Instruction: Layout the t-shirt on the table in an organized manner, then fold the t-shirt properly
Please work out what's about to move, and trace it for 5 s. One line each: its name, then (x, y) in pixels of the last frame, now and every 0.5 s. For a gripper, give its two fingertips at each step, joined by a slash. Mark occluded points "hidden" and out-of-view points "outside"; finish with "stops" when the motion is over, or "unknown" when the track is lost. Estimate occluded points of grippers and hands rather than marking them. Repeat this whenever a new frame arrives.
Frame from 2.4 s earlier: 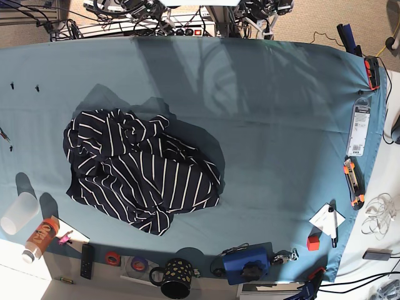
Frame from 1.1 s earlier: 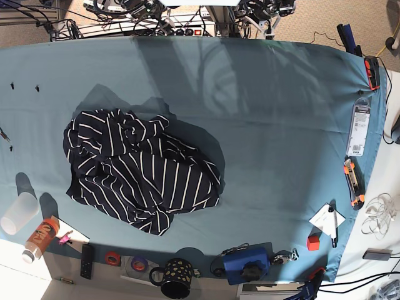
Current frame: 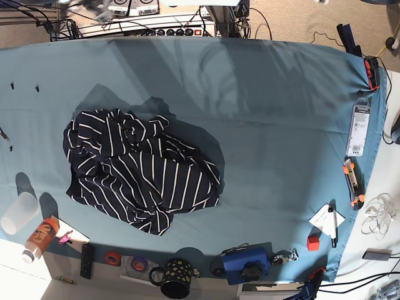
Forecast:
navy striped t-shirt: (139, 169) (139, 169) (139, 169) (139, 169) (139, 169) (139, 170) (138, 171) (137, 170) (135, 165) (134, 160) (135, 161)
robot's left gripper: outside (327, 12)/(326, 12) (335, 73)/(334, 73) (349, 90)/(329, 83) (350, 88)/(330, 82) (351, 92)/(331, 85) (351, 92)/(331, 85) (350, 93)/(330, 87) (350, 96)/(330, 90) stops
robot's right gripper: outside (77, 35)/(77, 35) (59, 88)/(59, 89) (66, 93)/(49, 101) (85, 114)/(70, 120) (103, 117)/(93, 121) (89, 170)/(89, 171) (68, 150)/(67, 150) (82, 78)/(81, 78) (97, 65)/(97, 66) (92, 87)/(92, 88)

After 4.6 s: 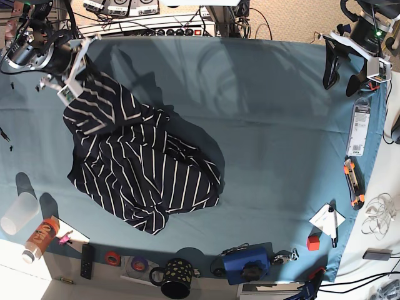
navy striped t-shirt: (134, 159) (135, 162) (131, 170) (131, 174) (131, 173) (131, 173) (131, 173) (131, 174) (114, 169) (102, 164) (101, 162)
robot's left gripper: (351, 95)/(330, 89) (351, 97)/(331, 91) (354, 101)/(333, 94) (354, 101)/(333, 95) (354, 102)/(333, 96) (354, 102)/(333, 96) (354, 102)/(333, 96) (354, 102)/(333, 96) (343, 107)/(325, 101) (229, 106)/(213, 92) (189, 123)/(174, 104)
robot's right gripper: (99, 70)/(98, 71) (88, 91)/(87, 91) (51, 195)/(51, 195) (48, 221)/(48, 220) (39, 223)/(33, 221) (29, 146)/(26, 143) (86, 118)/(83, 115) (99, 141)/(95, 138) (39, 164)/(39, 163) (26, 151)/(26, 151) (28, 148)/(28, 148)

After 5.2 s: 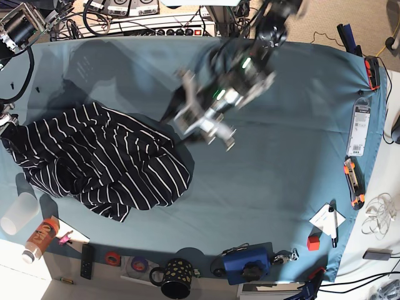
navy striped t-shirt: (101, 161) (101, 161) (100, 160) (116, 168) (130, 175) (134, 175) (138, 176) stops
robot's left gripper: (177, 149)/(163, 131) (166, 166)/(154, 150) (184, 178)/(184, 177) (244, 272)/(243, 271) (237, 260)/(217, 250) (235, 234)/(213, 223) (248, 210)/(226, 199) (248, 210)/(226, 199) (202, 191)/(182, 176) (145, 172)/(128, 156) (167, 178)/(149, 165)
robot's right gripper: (28, 147)/(28, 147) (28, 144)/(28, 144) (28, 144)/(28, 144) (32, 141)/(27, 141) (32, 148)/(27, 147) (91, 156)/(84, 157) (108, 167)/(100, 165) (103, 176)/(103, 176) (63, 168)/(63, 167) (30, 120)/(22, 118) (70, 145)/(62, 146)

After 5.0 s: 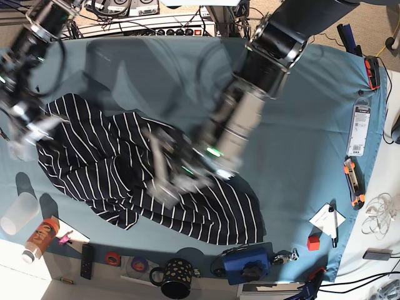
navy striped t-shirt: (140, 176) (140, 176) (140, 176) (141, 176) (137, 175) (132, 173) (127, 170) (118, 164) stops
robot's left gripper: (167, 178)/(149, 165) (227, 192)/(208, 187) (223, 193)/(204, 188) (219, 194)/(201, 188) (219, 193)/(201, 188) (199, 163)/(190, 158) (197, 157)/(188, 149) (189, 211)/(174, 198) (224, 214)/(210, 204) (233, 216)/(217, 208) (225, 209)/(209, 204)
robot's right gripper: (70, 145)/(62, 146) (111, 166)/(102, 171) (118, 164)/(109, 168) (90, 178)/(89, 178) (7, 187)/(6, 187) (13, 139)/(13, 139) (31, 96)/(31, 96) (6, 60)/(5, 60) (6, 48)/(6, 48) stops

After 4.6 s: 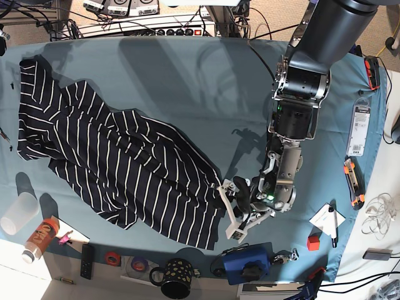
navy striped t-shirt: (116, 163) (116, 163) (116, 163) (116, 163) (116, 163) (116, 163) (116, 163) (116, 163) (116, 163) (115, 160) (129, 154)
robot's left gripper: (233, 214)/(217, 207) (228, 209)/(212, 205) (208, 206)/(207, 206) (228, 210)/(212, 204) (216, 199)/(200, 195) (200, 196)/(200, 196) (217, 217)/(199, 211) (227, 208)/(209, 206) (192, 197)/(190, 197) (204, 219)/(203, 219) (227, 186)/(226, 185)
robot's right gripper: (6, 48)/(6, 48) (6, 48)/(6, 48) (7, 50)/(6, 50) (7, 50)/(6, 50) (7, 50)/(6, 50) (7, 50)/(6, 50) (7, 50)/(6, 50) (7, 50)/(6, 50) (7, 50)/(6, 50) (8, 55)/(7, 55) (7, 58)/(7, 58)

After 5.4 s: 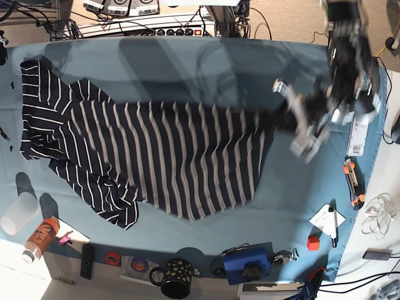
navy striped t-shirt: (144, 148) (152, 143) (159, 139) (165, 136) (165, 136) (166, 136) (164, 136) stops
robot's left gripper: (266, 132)/(265, 131) (302, 83)/(301, 82) (335, 87)/(320, 82) (397, 96)/(383, 94) (396, 97)/(382, 96) (396, 98)/(382, 96) (374, 87)/(361, 83) (296, 85)/(284, 77) (269, 69)/(256, 62) (272, 62)/(259, 58) (244, 60)/(232, 56)
robot's right gripper: (7, 58)/(7, 58) (6, 61)/(6, 61) (9, 72)/(1, 70) (37, 68)/(33, 64) (51, 75)/(46, 71) (66, 72)/(66, 72) (41, 123)/(40, 123) (8, 140)/(8, 140) (9, 140)/(8, 140) stops

